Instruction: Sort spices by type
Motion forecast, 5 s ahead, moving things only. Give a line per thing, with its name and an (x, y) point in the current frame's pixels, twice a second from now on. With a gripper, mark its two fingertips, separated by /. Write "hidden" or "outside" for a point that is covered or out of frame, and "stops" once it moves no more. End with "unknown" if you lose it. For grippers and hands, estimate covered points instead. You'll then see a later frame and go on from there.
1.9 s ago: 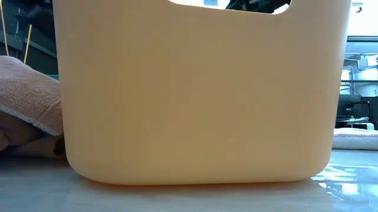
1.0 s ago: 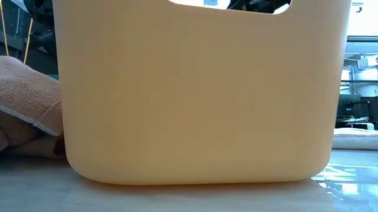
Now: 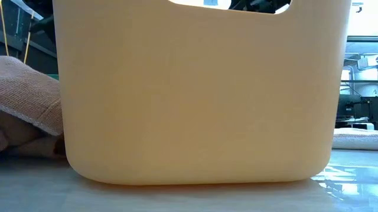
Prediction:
left gripper: (80, 68)/(89, 62) (80, 67)/(89, 61) (81, 71)/(90, 65) (84, 71)/(93, 65) (80, 65)/(89, 59) (61, 46)/(65, 41) (35, 19)/(32, 16) (43, 18)/(40, 16) (46, 14)/(43, 12) stops

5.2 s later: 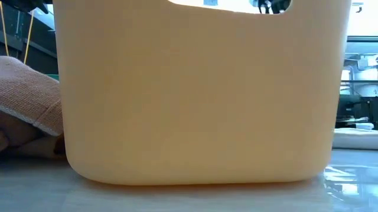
left gripper: (48, 14)/(45, 12) (48, 14)/(45, 12) (48, 14)/(45, 12) (48, 14)/(45, 12) (48, 13)/(45, 11) (48, 10)/(45, 9) (48, 8)/(45, 6) outside outside outside (71, 32)/(80, 26)

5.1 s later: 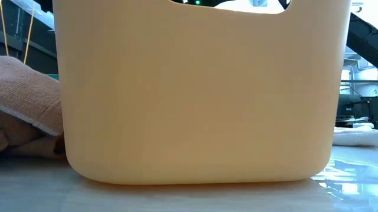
left gripper: (71, 32)/(80, 26) (76, 55)/(85, 49) (73, 75)/(82, 69) (71, 79)/(80, 74) (73, 74)/(82, 68) (77, 66)/(86, 60) (79, 69)/(88, 63) (80, 70)/(89, 64) (82, 67)/(91, 61) (85, 63)/(94, 57) outside

